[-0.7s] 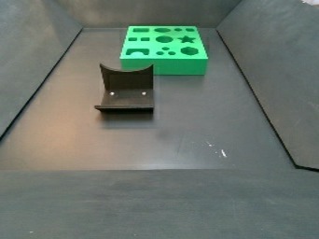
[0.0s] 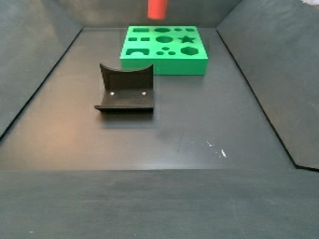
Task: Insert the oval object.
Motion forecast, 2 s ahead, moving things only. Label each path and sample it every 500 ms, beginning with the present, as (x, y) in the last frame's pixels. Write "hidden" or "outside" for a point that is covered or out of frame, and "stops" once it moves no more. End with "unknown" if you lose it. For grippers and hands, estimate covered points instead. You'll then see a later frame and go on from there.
red oval peg: (158, 9) (161, 12) (164, 15) (162, 16) (160, 16)

